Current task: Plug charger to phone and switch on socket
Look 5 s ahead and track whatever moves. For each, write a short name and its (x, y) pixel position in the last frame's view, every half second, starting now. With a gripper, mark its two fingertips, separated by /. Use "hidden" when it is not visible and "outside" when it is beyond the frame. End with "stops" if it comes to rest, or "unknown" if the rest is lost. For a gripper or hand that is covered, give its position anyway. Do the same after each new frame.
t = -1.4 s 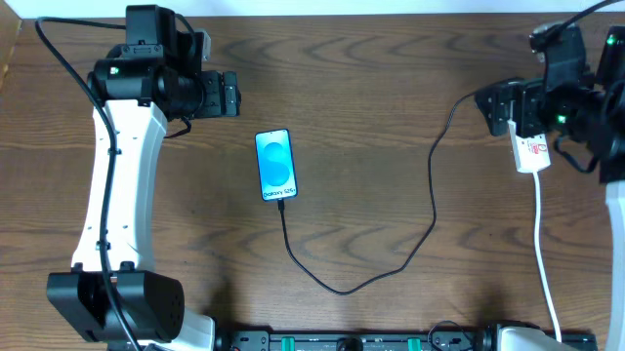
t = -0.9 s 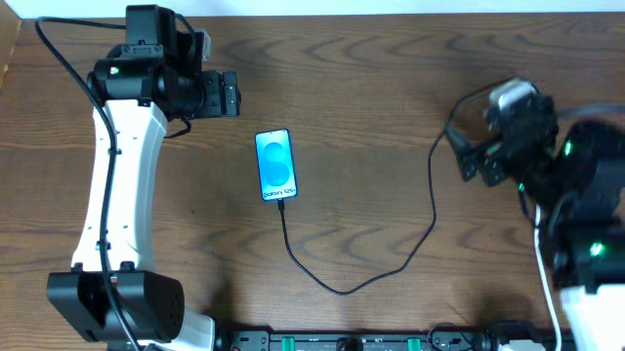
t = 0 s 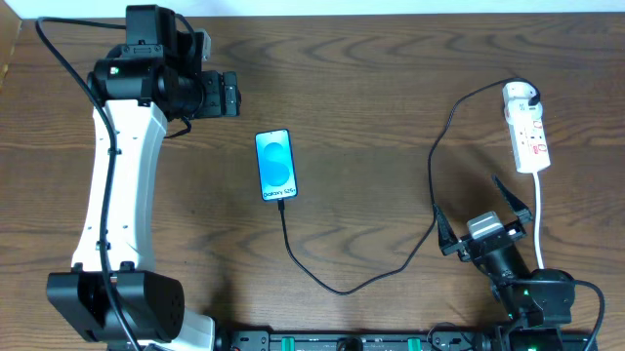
robot's left gripper: (193, 93)/(240, 91) (193, 93)/(240, 91) (193, 93)/(240, 91) (193, 93)/(240, 91) (172, 77)/(226, 78) (165, 142)/(223, 146) (181, 184)/(233, 189) (183, 194)/(234, 199) stops
robot's right gripper: (438, 205)/(490, 179) (448, 204)/(503, 189) stops

